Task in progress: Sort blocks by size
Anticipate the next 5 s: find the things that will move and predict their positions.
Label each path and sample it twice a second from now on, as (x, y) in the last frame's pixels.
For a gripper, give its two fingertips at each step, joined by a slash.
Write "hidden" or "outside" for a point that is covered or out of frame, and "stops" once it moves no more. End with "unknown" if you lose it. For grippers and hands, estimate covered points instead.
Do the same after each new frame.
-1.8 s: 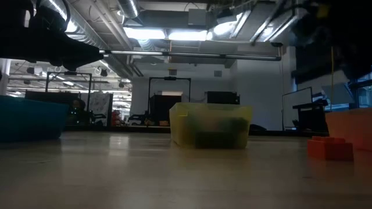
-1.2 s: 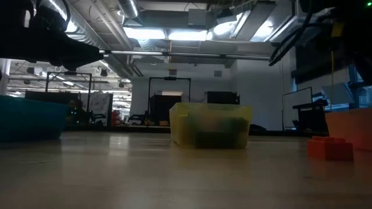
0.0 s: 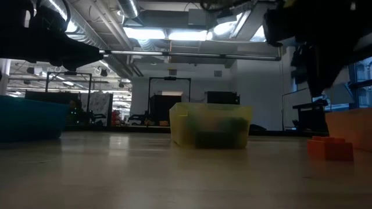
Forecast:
orange toy block: (330, 149) (330, 149) (330, 149) (330, 149) (332, 145) (331, 145) (331, 145) (327, 133) (338, 134) (342, 110) (357, 89)
robot's right gripper: (326, 83)/(318, 91) (360, 128)/(334, 129) (348, 131)/(323, 128) (344, 136)/(321, 132) (348, 144)/(324, 139) (348, 143)/(325, 139) (346, 143)/(327, 140) (339, 130)/(323, 128) (352, 132)/(336, 128) (353, 111)/(340, 109) (370, 73)/(361, 74)

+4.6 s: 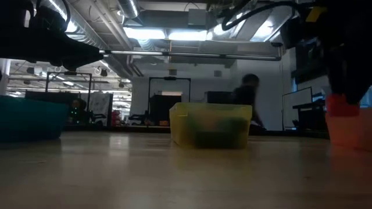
orange toy block: (342, 105) (360, 85) (371, 73) (371, 71) hidden hidden hidden hidden hidden hidden hidden
robot's right gripper: (355, 103)/(343, 102) outside/(370, 70) outside outside outside (362, 33)/(342, 45) outside outside/(294, 3) (319, 24)/(305, 41) (320, 30)/(301, 50) (305, 43)/(289, 62)

